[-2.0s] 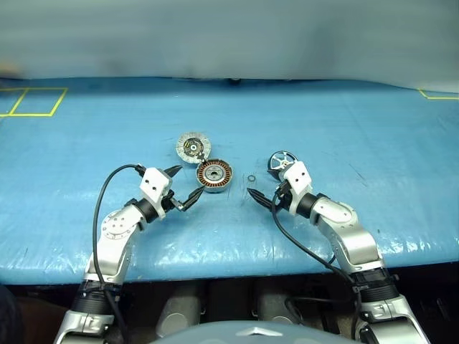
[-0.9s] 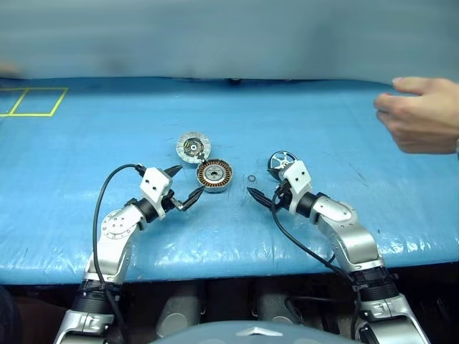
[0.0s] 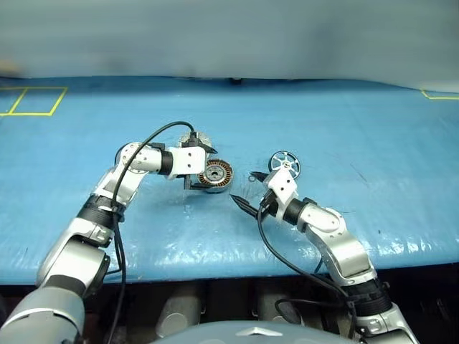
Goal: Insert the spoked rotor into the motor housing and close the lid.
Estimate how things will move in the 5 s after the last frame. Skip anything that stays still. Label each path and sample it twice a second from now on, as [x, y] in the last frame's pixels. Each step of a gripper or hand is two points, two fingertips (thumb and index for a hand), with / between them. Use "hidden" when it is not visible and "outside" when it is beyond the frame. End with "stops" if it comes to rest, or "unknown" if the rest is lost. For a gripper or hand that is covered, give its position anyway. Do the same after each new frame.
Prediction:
motor housing with copper coils: [214, 176] [214, 176] [214, 176] [214, 176] [214, 176] [211, 177] [214, 181] [219, 190] [220, 201] [219, 209] [217, 209]
round silver motor lid: [194, 148] [194, 148] [194, 148] [194, 148] [194, 148] [196, 146] [201, 148] [212, 155] [216, 161] [218, 171] [216, 171]
left gripper: [218, 153]/[214, 187] [220, 160]/[205, 192] [221, 165]/[201, 196] [222, 166]/[199, 195] [224, 169]/[198, 198] [219, 173]/[202, 192] [222, 176]/[203, 195] [228, 185]/[204, 203] [230, 193]/[203, 208] [227, 198]/[199, 216] [215, 196]/[199, 221]
right gripper: [229, 194]/[250, 173] [233, 195]/[254, 176] [234, 194]/[257, 176] [235, 192]/[259, 175] [235, 192]/[260, 176] [237, 193]/[262, 178] [243, 198]/[268, 182] [247, 201]/[272, 185] [246, 201]/[271, 185] [243, 201]/[268, 185] [240, 198]/[264, 183]

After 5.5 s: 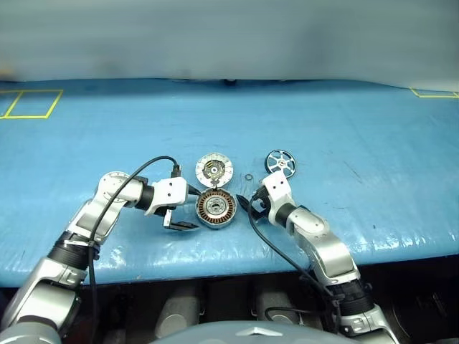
small dark washer ring: [249, 177] [248, 178] [248, 180] [243, 184] [224, 189] [213, 202] [215, 205] stops
left gripper: [203, 194]/[199, 226] [194, 188]/[201, 219] [188, 188]/[200, 216] [185, 190]/[201, 218] [187, 197]/[202, 225] [188, 198]/[203, 226] [187, 198]/[202, 226] stops
right gripper: [236, 194]/[261, 181] [239, 190]/[257, 179] [242, 185]/[253, 179] [240, 185]/[246, 181] [220, 192]/[226, 185] [209, 205]/[215, 197] [209, 208]/[216, 197] [205, 209]/[217, 192] [208, 205]/[218, 193] [210, 205]/[216, 197] [212, 206]/[214, 201]

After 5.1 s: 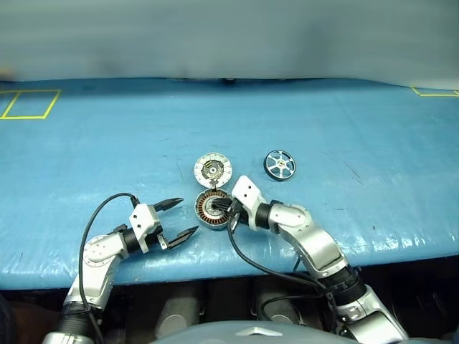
right gripper: [212, 206]/[214, 202] [214, 205]/[216, 201] [212, 206]/[214, 203] [212, 196]/[214, 192] [273, 180]/[277, 173] [283, 175]/[289, 165] [277, 174]/[287, 162] [270, 172]/[284, 157] [270, 173]/[282, 159] stops
human hand on the left: outside outside outside outside outside outside outside [1, 154]/[6, 168] outside outside [3, 141]/[10, 161]

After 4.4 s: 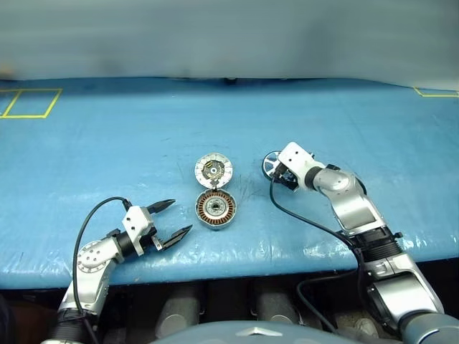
spoked rotor with black rim: [278, 166] [278, 166] [277, 166] [272, 167] [261, 172] [249, 184] [230, 199] [225, 204] [224, 201] [219, 201] [215, 203]
right gripper: [270, 173]/[282, 161] [271, 172]/[281, 162] [270, 172]/[279, 162] [266, 171]/[274, 162] [258, 176]/[266, 167] [247, 189]/[254, 179] [229, 205]/[235, 192] [224, 209]/[229, 196] [225, 207]/[229, 193] [221, 209]/[226, 191] [219, 212]/[225, 191]

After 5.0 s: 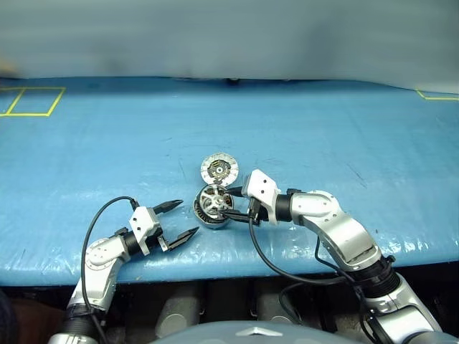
round silver motor lid: [219, 170] [219, 170] [219, 170] [219, 170] [219, 170] [219, 170] [219, 170] [216, 170] [212, 168] [208, 171] [204, 179]
right gripper: [219, 212]/[225, 191] [214, 203]/[219, 188] [214, 204]/[216, 196] [213, 202]/[214, 198] [216, 204]/[218, 200] [212, 205]/[214, 202] [214, 193]/[216, 189] [255, 166]/[258, 162] [226, 162]/[228, 158] [219, 170]/[221, 164] [212, 178]/[214, 173]
human hand on the left: outside outside outside outside outside outside outside [1, 156]/[6, 173] [1, 141]/[10, 150] outside outside

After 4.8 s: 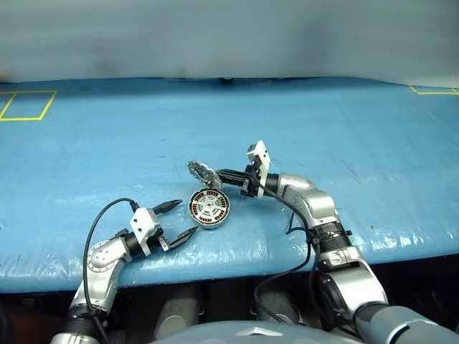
round silver motor lid: [204, 175] [203, 185] [202, 195] [201, 204] [201, 204] [200, 204] [201, 203] [205, 203] [209, 204] [213, 204] [214, 204]
right gripper: [214, 176]/[216, 171] [209, 181]/[212, 175] [204, 187]/[209, 178] [197, 200]/[206, 184] [194, 211]/[206, 182] [194, 212]/[204, 187] [196, 213]/[205, 188] [201, 214]/[208, 188] [206, 214]/[212, 189] [210, 215]/[215, 189] [211, 214]/[215, 189]
human hand on the right: outside outside outside [457, 201]/[448, 197] [418, 229]/[418, 220] [413, 235]/[415, 227] [416, 236]/[416, 228] [408, 228]/[406, 220] [396, 218]/[393, 211] [377, 204]/[372, 197] [311, 168]/[307, 163]

